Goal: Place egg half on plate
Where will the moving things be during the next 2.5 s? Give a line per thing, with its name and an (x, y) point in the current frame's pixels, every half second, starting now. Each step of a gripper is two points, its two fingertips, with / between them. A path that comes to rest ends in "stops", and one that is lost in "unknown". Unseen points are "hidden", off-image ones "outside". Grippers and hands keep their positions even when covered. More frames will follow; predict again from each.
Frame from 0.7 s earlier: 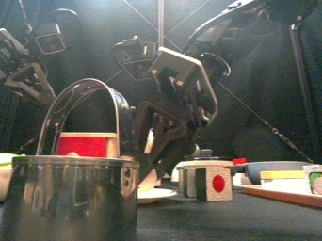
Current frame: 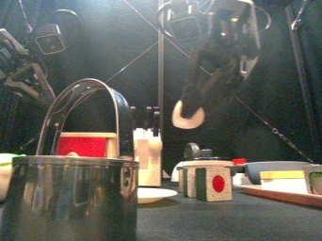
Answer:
white toy egg half: (188, 115) (248, 130) (294, 148) (309, 163) hidden hidden
robot's right gripper: (183, 96)/(190, 112) (249, 106)/(259, 117) (283, 131)/(301, 138) (303, 152)/outside (301, 155)/outside (301, 155)/outside

